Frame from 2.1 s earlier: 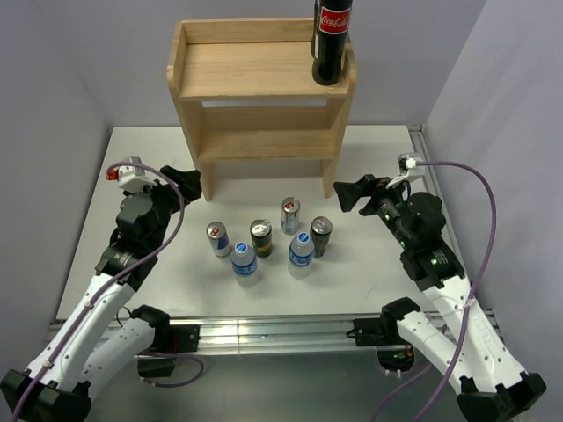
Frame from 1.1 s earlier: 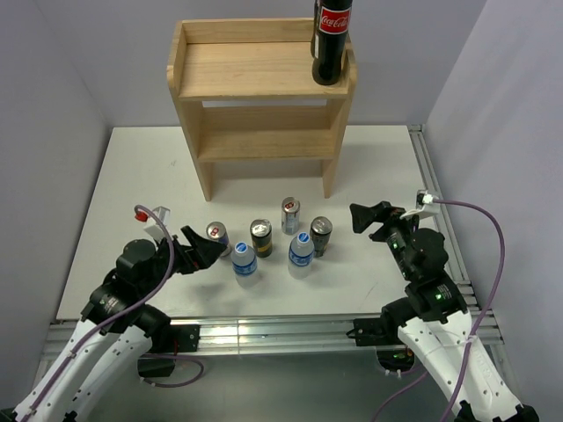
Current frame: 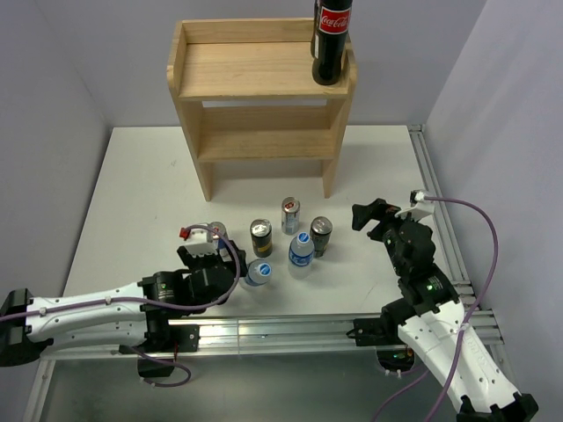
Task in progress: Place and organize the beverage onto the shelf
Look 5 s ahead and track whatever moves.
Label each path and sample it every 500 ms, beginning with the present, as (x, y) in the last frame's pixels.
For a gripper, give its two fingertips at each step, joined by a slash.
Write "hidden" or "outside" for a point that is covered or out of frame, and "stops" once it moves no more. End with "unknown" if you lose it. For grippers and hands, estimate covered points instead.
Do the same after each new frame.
clear water bottle with blue label: (253, 274) (275, 290) (278, 291) (276, 291) (276, 291) (279, 292) (282, 293) (284, 290) (278, 291) (272, 260) (263, 164)
clear water bottle with blue label: (301, 256) (301, 256) (301, 256) (301, 256) (301, 256) (302, 254) (304, 244) (300, 243) stops
robot's left gripper: (212, 253)/(242, 249) (214, 242)/(244, 240) (274, 257)/(301, 277) (264, 257)/(285, 287) (269, 268)/(279, 300) (277, 270)/(282, 300) (281, 271)/(286, 298) (284, 277)/(289, 293) (277, 288)/(283, 305) (277, 255)/(288, 272) (232, 138)/(257, 150)

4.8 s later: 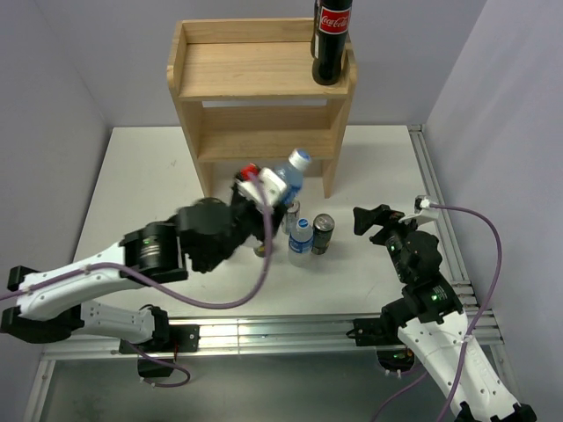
clear water bottle with blue label: (276, 192) (237, 110) (198, 28) (191, 25) (190, 26) (189, 29) (188, 33) stops
robot's left gripper: (270, 184)/(290, 200) (181, 38)/(211, 39) (180, 6)/(205, 6) (177, 9)/(199, 7) (166, 15)/(201, 12) (155, 21)/(196, 17) (143, 15)/(187, 12) (171, 58)/(213, 59) (216, 125)/(249, 136) (266, 222)/(291, 238) (277, 237)/(301, 254)

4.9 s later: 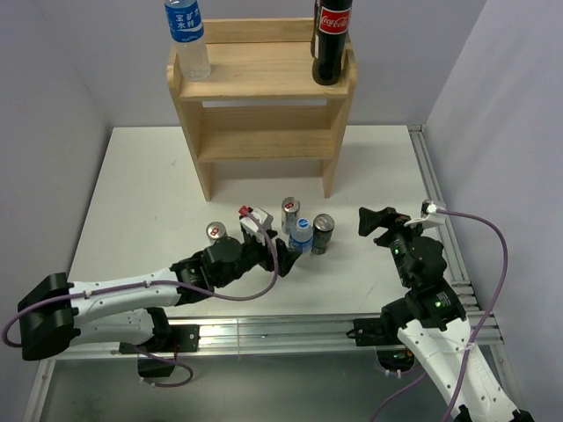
clear water bottle with blue label: (300, 243) (300, 243) (302, 242) (308, 240) (309, 240) (304, 233) (300, 230) (296, 151) (274, 83) (254, 46) (236, 37)
robot's left gripper: (277, 232)/(301, 249) (283, 243)/(307, 259) (289, 248)/(312, 262) (296, 245)/(318, 258) (298, 239)/(321, 251) (301, 238)/(314, 244) (286, 241)/(301, 249) (288, 166)/(307, 173) (253, 77)/(276, 82) (240, 61)/(264, 66) (222, 52)/(244, 54)

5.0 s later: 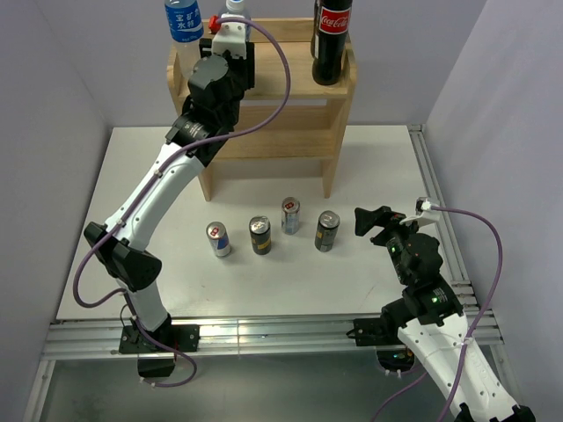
clear water bottle with blue label: (235, 36) (225, 37) (216, 41) (224, 39) (225, 40) (226, 40) stops
robot's left gripper: (221, 52)/(243, 53) (213, 49)/(238, 49) (209, 49)/(242, 48) (218, 44)/(240, 43) (219, 48)/(242, 47) (220, 55)/(243, 55) (217, 56)/(249, 56) (219, 63)/(254, 64) (216, 74)/(254, 75) (214, 97)/(253, 98) (215, 183)/(252, 181)

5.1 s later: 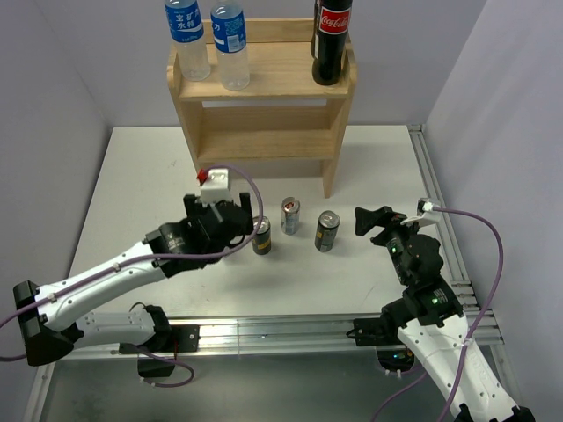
blue and silver Red Bull can: (219, 239) (219, 239) (219, 239) (219, 237) (222, 233) (221, 216) (220, 188) (205, 143) (208, 131) (212, 128) (213, 129)
robot's left gripper: (210, 213)/(245, 211) (204, 246)/(235, 237) (206, 253)/(236, 244) (206, 243)/(235, 235) (214, 239)/(234, 234) (214, 237)/(231, 233) (218, 192)/(237, 188) (198, 149)/(217, 145) (201, 142)/(220, 139) (204, 136)/(222, 133) (203, 135)/(232, 129)

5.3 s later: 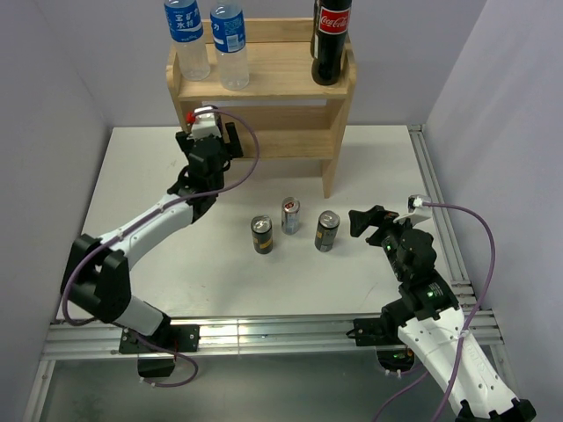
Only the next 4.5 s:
black can with yellow band: (262, 234) (262, 234) (262, 234) (262, 234) (264, 232) (283, 190) (303, 153) (310, 137) (316, 130) (316, 128)
robot's left gripper: (198, 140)/(230, 133) (218, 179)/(250, 175) (235, 232)/(266, 235) (248, 239)/(277, 243) (258, 234)/(275, 236) (266, 214)/(285, 217) (296, 151)/(317, 155) (304, 141)/(323, 147) (308, 135)/(327, 141) (310, 130)/(329, 135)

